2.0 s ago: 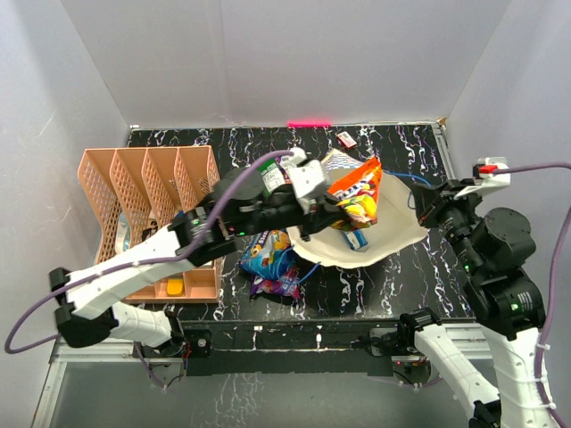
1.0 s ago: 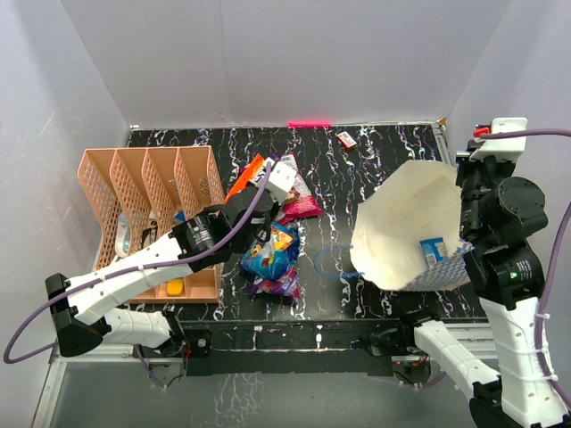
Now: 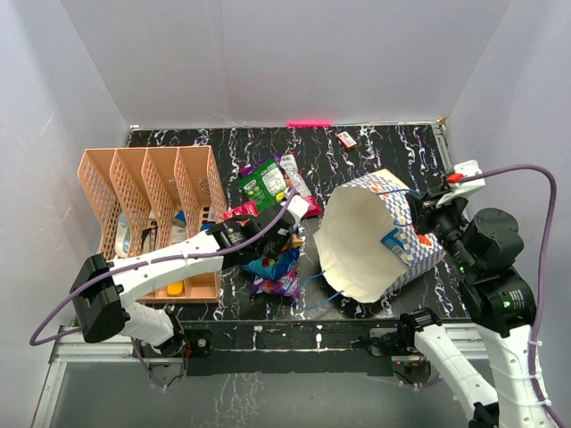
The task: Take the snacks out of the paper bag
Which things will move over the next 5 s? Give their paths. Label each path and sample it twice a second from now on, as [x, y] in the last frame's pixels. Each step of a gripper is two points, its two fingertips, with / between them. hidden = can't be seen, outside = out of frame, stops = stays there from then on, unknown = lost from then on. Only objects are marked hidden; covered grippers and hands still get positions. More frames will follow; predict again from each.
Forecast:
checkered paper bag: [379, 237] [383, 248] [387, 254] [385, 259] [385, 259] [385, 259] [383, 257] [379, 254] [378, 247] [375, 241] [379, 245]
small blue snack packet: [400, 247] [404, 253] [403, 255] [402, 256] [401, 256] [401, 256] hidden hidden hidden [381, 243] [366, 245]
robot's left gripper: [277, 241]/[277, 241] [281, 246]/[283, 248] [272, 234]/[295, 249] [286, 221]/[309, 242] [335, 267]/[347, 292] [365, 278]/[370, 294] [383, 263]/[383, 282] [390, 249]/[386, 273] [395, 241]/[394, 248] [382, 243]/[382, 243] [373, 262]/[373, 262]
robot's right gripper: [407, 191]/[408, 191] [417, 190]/[418, 189] [420, 196]/[421, 196] [401, 213]/[401, 213] [396, 214]/[396, 214] [389, 214]/[390, 214] [380, 208]/[381, 207] [376, 212]/[377, 211] [377, 214]/[377, 214] [386, 214]/[386, 213] [399, 205]/[400, 205]

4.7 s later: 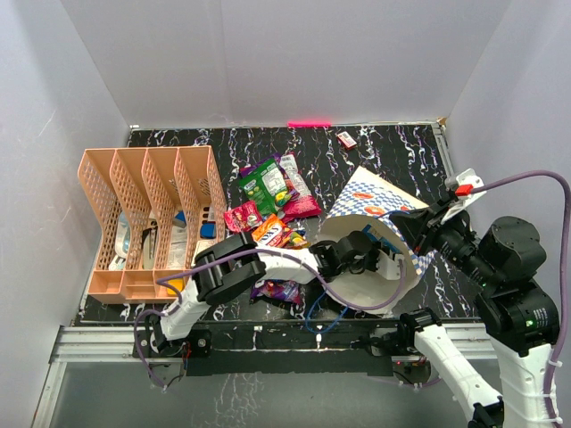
checkered paper bag: [375, 241] [380, 246] [384, 253] [381, 256] [383, 244] [393, 247] [396, 243] [400, 239] stops
small blue snack packet: [381, 243] [358, 246] [332, 241] [300, 220] [285, 212] [272, 203] [277, 218] [282, 234] hidden hidden [271, 243]
robot's left gripper: [379, 245]/[379, 245] [378, 273]/[378, 273] [331, 243]/[331, 243] [289, 217]/[289, 217] [269, 213]/[269, 213] [255, 208]/[255, 208] [262, 222]/[262, 222] [266, 231]/[266, 231] [272, 242]/[278, 247] [267, 214]/[289, 230] [175, 132]/[214, 154]
robot's right gripper: [390, 211]/[391, 211] [405, 199]/[406, 199] [408, 187]/[409, 187] [448, 152]/[449, 153] [453, 178]/[454, 178] [484, 192]/[484, 192] [478, 169]/[479, 169] [471, 167]/[482, 173] [461, 169]/[492, 178] [458, 186]/[500, 190] [500, 189]/[547, 195]

